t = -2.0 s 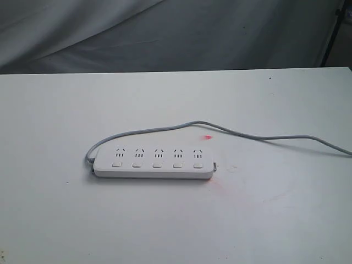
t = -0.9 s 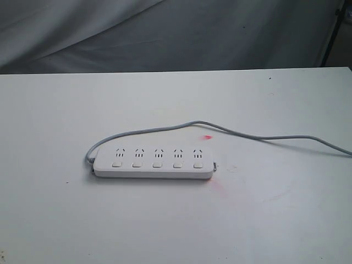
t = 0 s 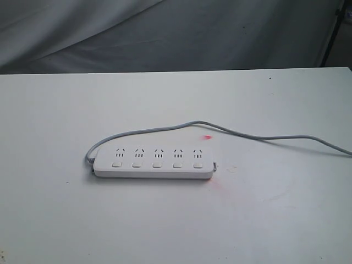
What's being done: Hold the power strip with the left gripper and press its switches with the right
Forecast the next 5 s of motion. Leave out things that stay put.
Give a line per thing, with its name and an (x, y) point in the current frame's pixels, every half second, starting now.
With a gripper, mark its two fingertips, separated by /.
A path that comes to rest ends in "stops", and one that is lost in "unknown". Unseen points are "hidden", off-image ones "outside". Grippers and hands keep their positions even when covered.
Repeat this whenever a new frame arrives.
left gripper: outside outside (67, 122)/(68, 119) (87, 137)/(88, 133) (93, 149)/(95, 134) (92, 162)/(98, 127) (95, 165)/(101, 128) (99, 172)/(104, 134) (104, 170)/(109, 133) (105, 176)/(111, 141) (105, 178)/(112, 144)

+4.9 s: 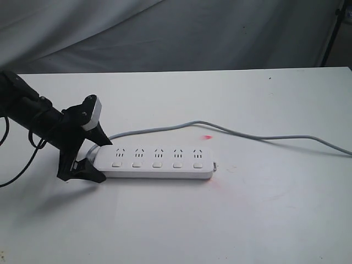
right gripper: outside outside outside outside outside outside outside (243, 129)/(240, 122) (151, 102)/(148, 96) (105, 124)/(103, 120) (105, 135)/(103, 132)

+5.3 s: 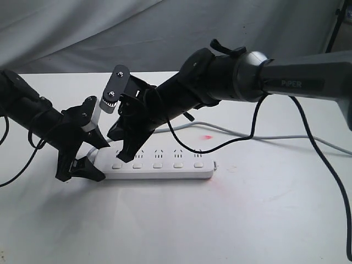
right gripper: (109, 137)/(108, 135) (105, 140)/(104, 137) (101, 143)/(100, 140) (104, 150)/(103, 147) (108, 155)/(106, 153) (109, 158)/(107, 156) (109, 161)/(108, 159) (110, 162)/(109, 160) (108, 165)/(107, 163) (107, 167)/(106, 165) (109, 165)/(109, 163)

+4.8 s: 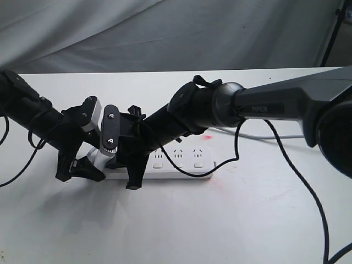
right gripper: (107, 167)/(106, 165) (112, 163)/(111, 161) (113, 164)/(112, 162) (111, 164)/(110, 162) (118, 162)/(117, 160) (126, 159)/(125, 157) (130, 159)/(129, 157) (131, 161)/(130, 159) (130, 163)/(129, 161) (128, 165)/(127, 162) (130, 160)/(129, 158)

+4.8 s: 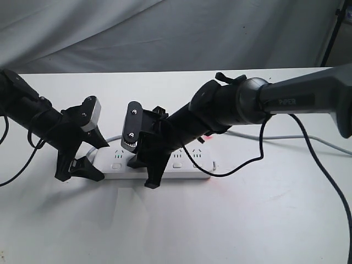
right gripper: (128, 166)/(127, 163) (132, 152)/(131, 150) (149, 154)/(148, 152) (152, 159)/(151, 157) (150, 161)/(149, 159) (149, 163)/(148, 161) (147, 165)/(146, 163) (151, 161)/(150, 158) (156, 145)/(155, 143) (168, 153)/(167, 151) (170, 158)/(169, 156)

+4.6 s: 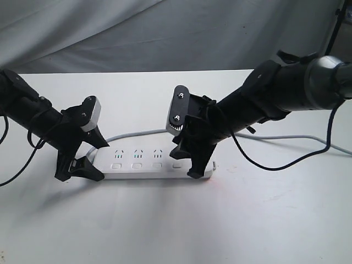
right gripper: (171, 156)/(169, 154) (170, 159)/(169, 156) (169, 161)/(168, 159) (170, 161)/(169, 159) (169, 163)/(168, 161) (169, 164)/(168, 162) (168, 163)/(167, 161) (172, 161)/(170, 159) (180, 156)/(179, 153) (188, 150)/(187, 148) (189, 155)/(188, 153)

